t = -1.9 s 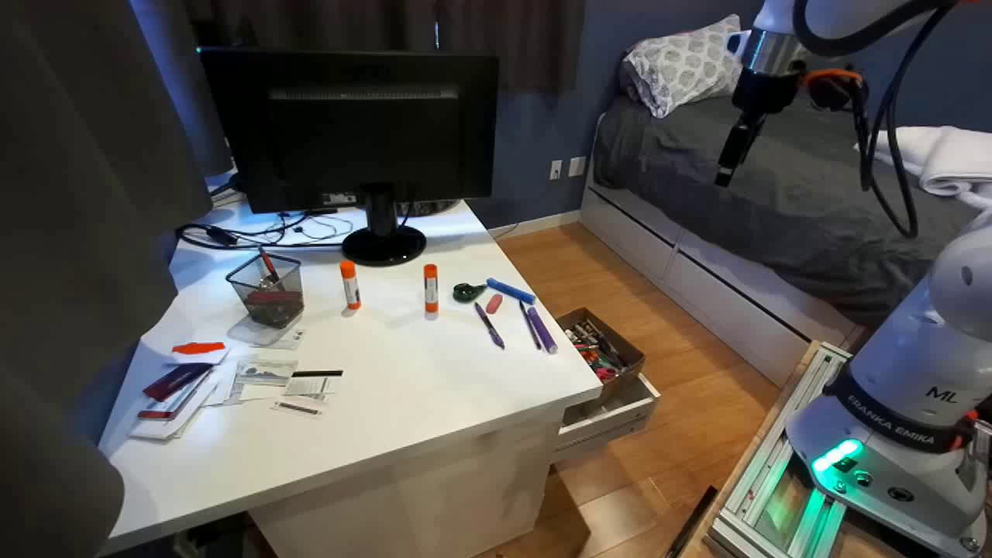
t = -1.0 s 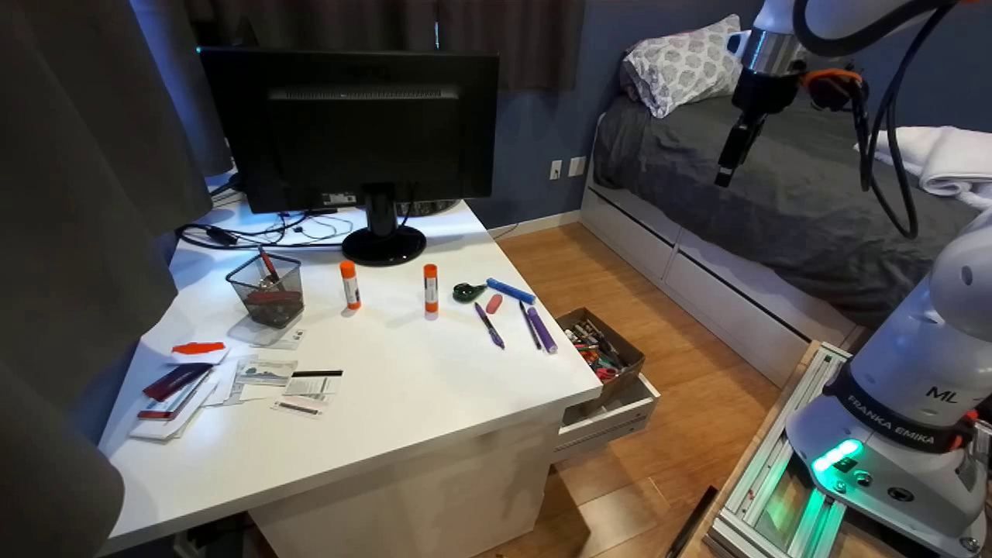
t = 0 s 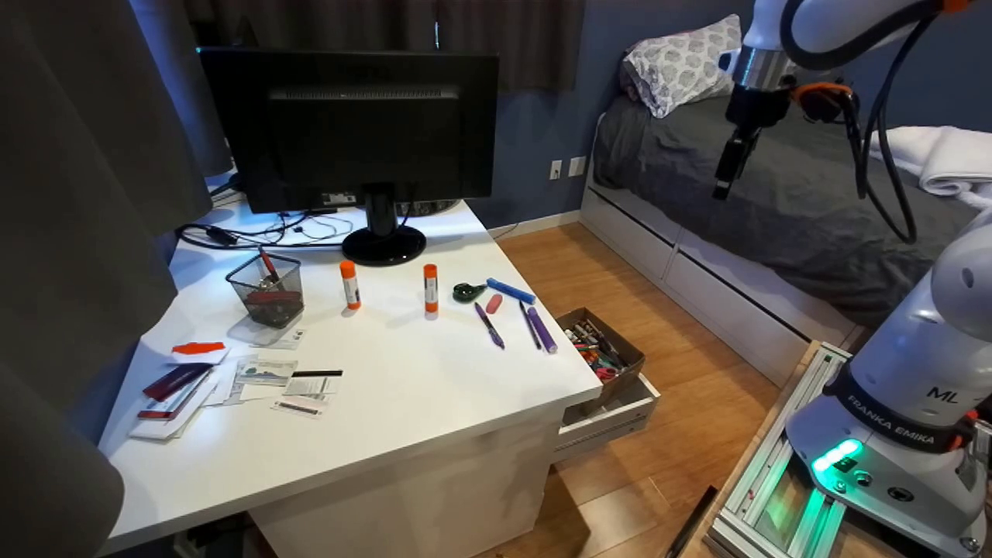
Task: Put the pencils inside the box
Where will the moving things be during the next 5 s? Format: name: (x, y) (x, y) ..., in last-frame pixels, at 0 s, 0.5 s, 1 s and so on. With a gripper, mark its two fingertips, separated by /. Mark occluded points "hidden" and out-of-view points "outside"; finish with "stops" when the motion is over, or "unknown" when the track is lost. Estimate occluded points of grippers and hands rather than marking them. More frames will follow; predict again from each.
gripper: (733, 175)/(719, 196) (718, 228)/(707, 249) (692, 260)/(681, 279) (644, 268)/(633, 284) (643, 268)/(632, 284) (625, 291)/(604, 307) (596, 306)/(564, 319) (575, 312)/(543, 323) (561, 319)/(535, 329) (555, 327)/(534, 334) (554, 327)/(539, 332)

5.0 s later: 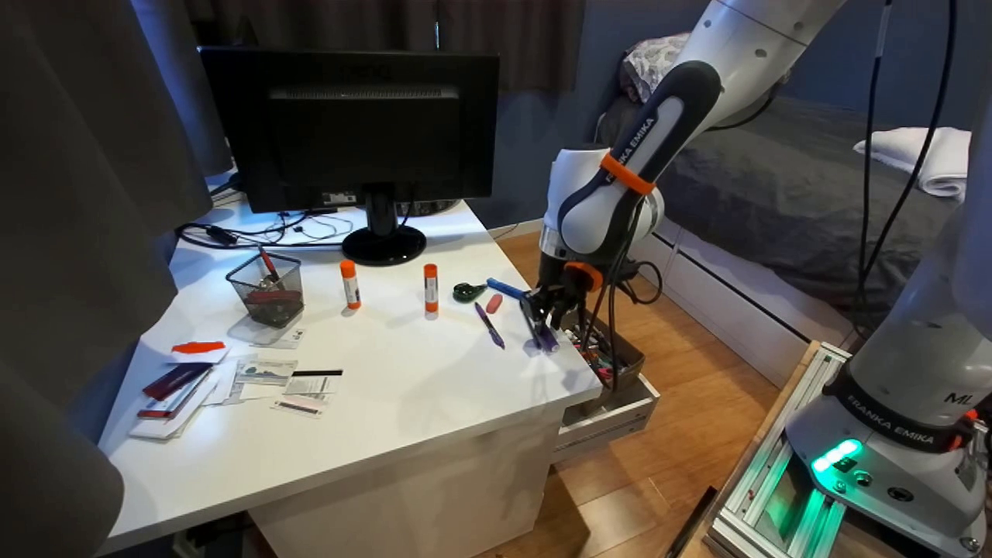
purple marker: (543, 329) (548, 327) (551, 316) (582, 283) (628, 276) (637, 298) (639, 304) (623, 314) (612, 321) (606, 324) (602, 329)
gripper: (554, 327)/(539, 332) (554, 325)/(545, 328) (553, 323)/(546, 326) (580, 275)/(573, 278) (631, 274)/(625, 277) (642, 300)/(637, 303) (640, 303)/(635, 306) (625, 313)/(620, 316) (616, 322)/(611, 325) (609, 321)/(604, 325) (610, 319)/(601, 326)

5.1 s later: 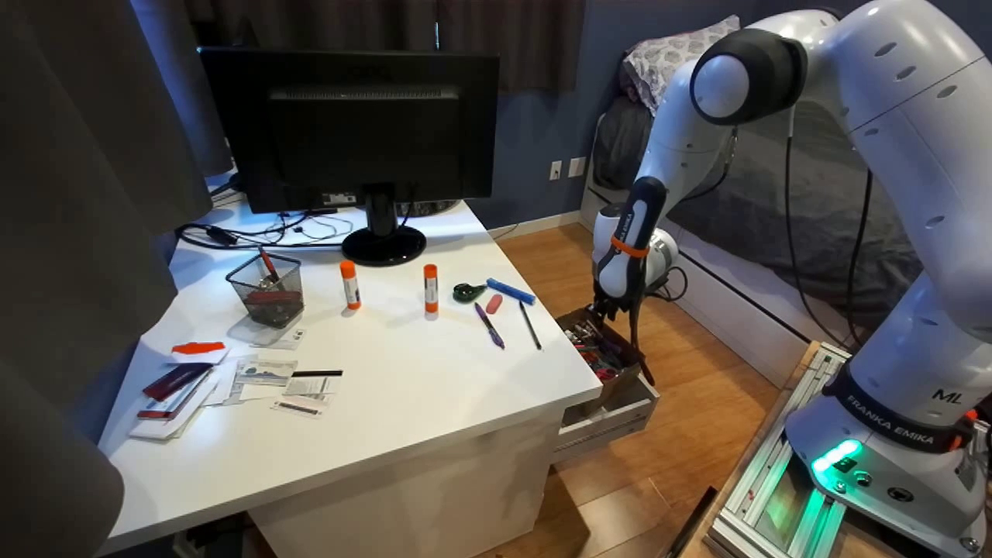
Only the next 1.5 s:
gripper: (610, 318)/(599, 326) (610, 314)/(588, 330) (615, 303)/(590, 317) (629, 276)/(598, 287)

